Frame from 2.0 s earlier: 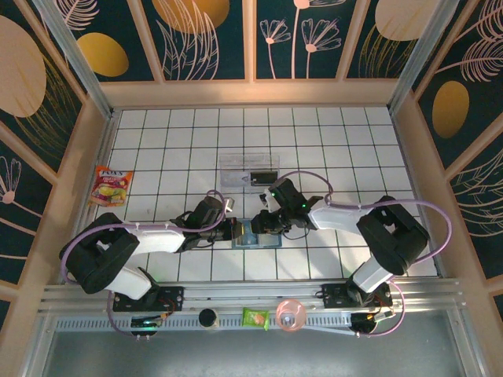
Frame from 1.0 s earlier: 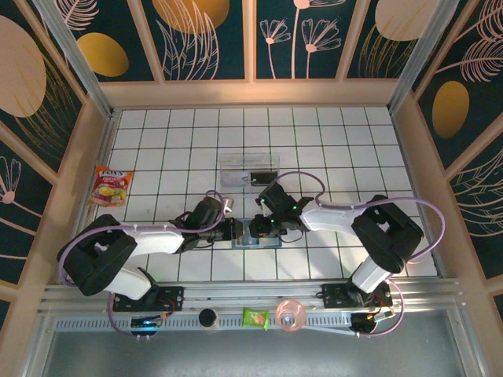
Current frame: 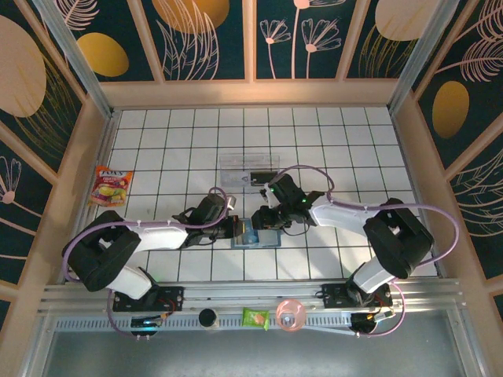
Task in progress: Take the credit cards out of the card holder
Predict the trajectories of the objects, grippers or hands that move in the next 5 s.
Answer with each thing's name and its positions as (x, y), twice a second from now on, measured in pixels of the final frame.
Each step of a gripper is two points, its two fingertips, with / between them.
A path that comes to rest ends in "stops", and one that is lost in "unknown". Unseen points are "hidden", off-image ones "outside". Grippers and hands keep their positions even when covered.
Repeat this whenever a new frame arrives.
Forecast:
blue credit card: (248, 232) (248, 232) (249, 232) (254, 232) (260, 218) (255, 202) (247, 186) (243, 182) (252, 177) (263, 174) (266, 178)
robot's left gripper: (242, 228)/(242, 228) (242, 228)/(242, 228) (242, 228)/(243, 228) (243, 228)/(243, 228) (240, 226)/(243, 226) (232, 192)/(238, 191) (233, 186)/(236, 187) (235, 186)/(236, 186) (244, 177)/(244, 177) (257, 181)/(257, 181) (266, 172)/(266, 173)
robot's right gripper: (253, 226)/(259, 226) (254, 230)/(259, 231) (256, 231)/(257, 231) (261, 230)/(261, 230) (268, 219)/(268, 219) (262, 193)/(262, 193) (255, 181)/(255, 181) (248, 185)/(248, 185) (279, 178)/(281, 178) (305, 178)/(307, 179) (312, 181)/(314, 183)

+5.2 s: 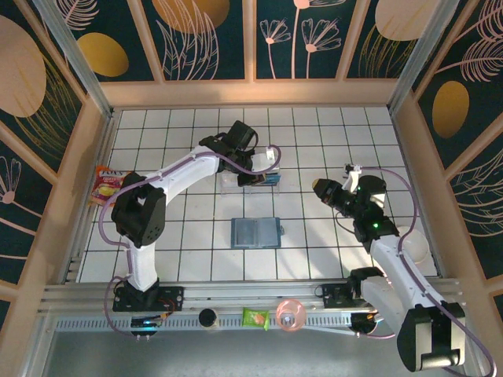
robot's left gripper: (263, 178)/(263, 178) (263, 180)/(263, 180) (262, 186)/(262, 186) (262, 185)/(262, 186) (262, 184)/(262, 184) (265, 170)/(267, 179) (220, 124)/(244, 139) (185, 177)/(201, 170) (195, 198)/(207, 190) (206, 204)/(214, 200) (230, 214)/(231, 214)
robot's right gripper: (313, 183)/(315, 184) (313, 184)/(315, 186) (313, 185)/(315, 186) (312, 184)/(314, 186) (312, 184)/(314, 186) (309, 184)/(314, 187) (260, 204)/(270, 203) (236, 230)/(245, 224) (240, 240)/(246, 234) (244, 234)/(244, 234) (247, 230)/(247, 229)

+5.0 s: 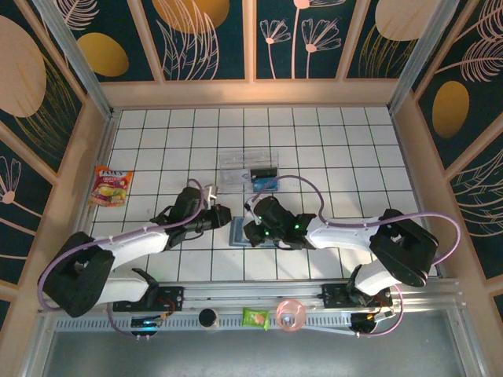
blue credit card: (244, 232) (241, 232) (241, 232) (241, 232) (242, 232) (242, 232) (243, 232) (246, 231) (248, 231) (260, 227) (260, 229)
robot's left gripper: (231, 214)/(232, 214) (251, 224)/(253, 224) (265, 232)/(268, 232) (234, 215)/(243, 215) (232, 217)/(239, 217) (232, 225)/(235, 225) (232, 231)/(232, 231) (234, 233)/(234, 233) (234, 232)/(234, 232) (229, 229)/(229, 229) (232, 219)/(235, 219)
robot's right gripper: (247, 230)/(247, 230) (251, 217)/(258, 214) (269, 215)/(274, 214) (262, 231)/(264, 231) (265, 228)/(269, 227) (247, 225)/(253, 226) (250, 225)/(255, 227) (252, 225)/(256, 227) (255, 226)/(255, 226) (268, 222)/(268, 222) (267, 225)/(267, 225)

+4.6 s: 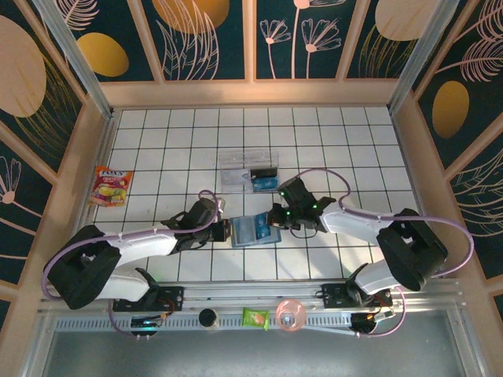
blue credit card: (263, 225) (259, 229) (257, 231) (257, 231) (258, 231) (259, 231) (259, 231) (260, 230) (264, 220) (264, 200) (260, 189)
robot's left gripper: (229, 229)/(229, 229) (235, 219)/(238, 219) (237, 225)/(237, 225) (238, 224)/(238, 224) (245, 218)/(246, 218) (251, 224)/(252, 224) (247, 227)/(247, 227) (249, 226)/(249, 226) (243, 221)/(247, 222) (245, 199)/(251, 200) (250, 195)/(252, 195)
robot's right gripper: (269, 221)/(269, 221) (267, 225)/(267, 225) (262, 228)/(266, 228) (257, 229)/(264, 230) (260, 228)/(266, 229) (260, 227)/(267, 228) (261, 228)/(268, 228) (261, 230)/(266, 231) (271, 226)/(271, 226) (269, 198)/(269, 198) (266, 190)/(266, 190)

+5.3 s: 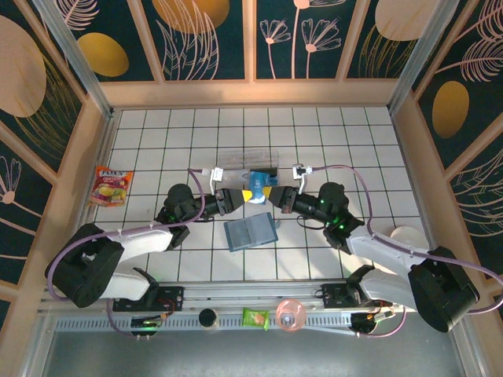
blue credit card: (259, 188) (261, 182) (263, 177) (267, 173) (269, 176) (267, 179) (266, 182) stops
robot's left gripper: (251, 194)/(251, 194) (256, 184)/(256, 184) (264, 160)/(264, 161) (261, 172)/(261, 172) (261, 176)/(261, 177) (260, 179)/(260, 179) (260, 179)/(260, 179) (259, 177)/(260, 181) (261, 153)/(266, 163) (219, 161)/(243, 167) (191, 191)/(207, 186)
robot's right gripper: (264, 190)/(264, 190) (278, 189)/(281, 189) (302, 188)/(306, 189) (306, 190)/(310, 192) (308, 191)/(312, 193) (308, 190)/(312, 192) (307, 191)/(311, 193) (306, 191)/(310, 193) (296, 197)/(303, 200) (245, 223)/(255, 219) (231, 239)/(241, 232)

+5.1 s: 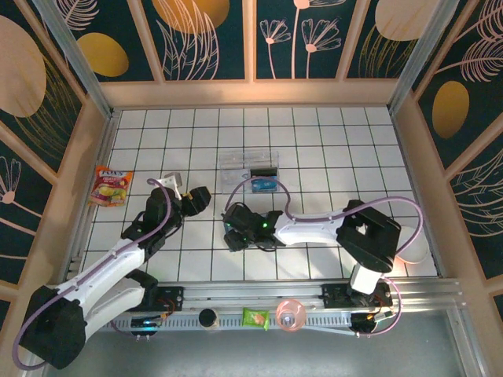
robot's left gripper: (191, 195)/(206, 190) (200, 200)/(209, 197) (227, 223)/(228, 223) (246, 222)/(247, 222) (268, 235)/(270, 235) (233, 222)/(237, 222) (228, 229)/(234, 229) (226, 221)/(236, 222) (226, 228)/(231, 228) stops
robot's right gripper: (231, 239)/(241, 232) (237, 233)/(237, 233) (240, 226)/(240, 226) (247, 215)/(256, 213) (268, 213)/(275, 213) (254, 216)/(260, 216) (243, 226)/(248, 226) (245, 227)/(250, 227) (245, 229)/(249, 229) stops

